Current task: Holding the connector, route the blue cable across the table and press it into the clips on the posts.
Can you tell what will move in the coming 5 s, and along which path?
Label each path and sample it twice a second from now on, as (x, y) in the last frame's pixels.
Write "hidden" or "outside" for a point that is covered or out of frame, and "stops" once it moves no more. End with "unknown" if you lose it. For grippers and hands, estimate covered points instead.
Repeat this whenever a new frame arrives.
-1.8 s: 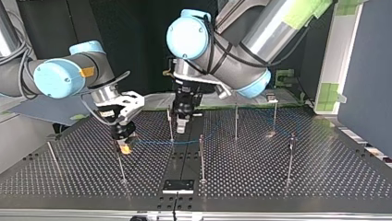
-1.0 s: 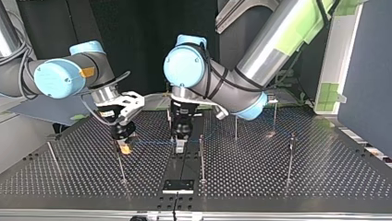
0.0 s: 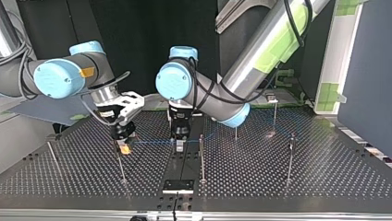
blue cable with connector: (220, 125) (220, 125) (220, 123) (220, 120) (220, 118) (220, 117) (219, 117) (219, 117) (218, 118) stops
robot's left gripper: (180, 145) (182, 145) (184, 134) (184, 124) (187, 111) (189, 103) (183, 109) (182, 111) (185, 122) (188, 128) (186, 126)
robot's right gripper: (131, 144) (132, 143) (135, 135) (138, 122) (146, 108) (145, 104) (142, 105) (138, 106) (134, 109) (128, 116) (127, 117)

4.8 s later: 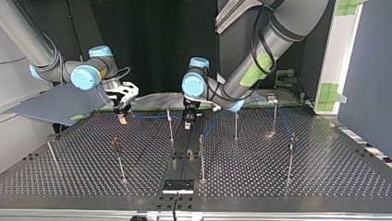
robot's left gripper: (187, 127) (183, 127) (181, 118) (169, 105) (154, 97) (156, 103) (153, 107) (154, 117) (148, 121) (149, 119) (151, 118)
robot's right gripper: (127, 117) (128, 117) (124, 118) (117, 121) (116, 119) stops

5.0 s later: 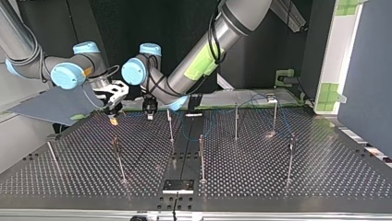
blue cable with connector: (213, 118) (210, 120) (208, 122) (206, 122) (204, 123) (203, 124) (201, 125) stops
robot's left gripper: (151, 118) (150, 121) (146, 129) (144, 132) (138, 134) (134, 139) (137, 147) (141, 156) (140, 151) (137, 141) (133, 133)
robot's right gripper: (119, 118) (110, 127) (104, 130) (93, 135) (86, 138) (86, 139) (88, 143) (83, 149) stops

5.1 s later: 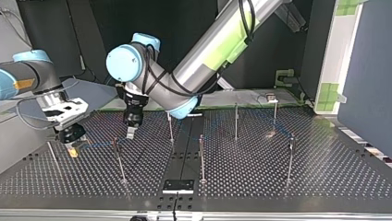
robot's left gripper: (131, 133) (132, 136) (133, 135) (130, 125) (137, 115) (149, 105) (158, 94) (167, 84) (176, 74) (184, 65) (193, 54)
robot's right gripper: (81, 148) (81, 148) (83, 148) (86, 147) (87, 148) (87, 147) (89, 147) stops

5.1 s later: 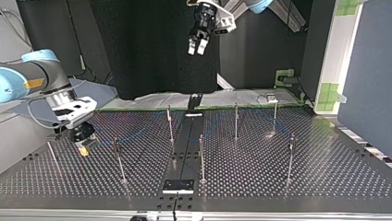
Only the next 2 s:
robot's left gripper: (196, 53) (210, 45) stops

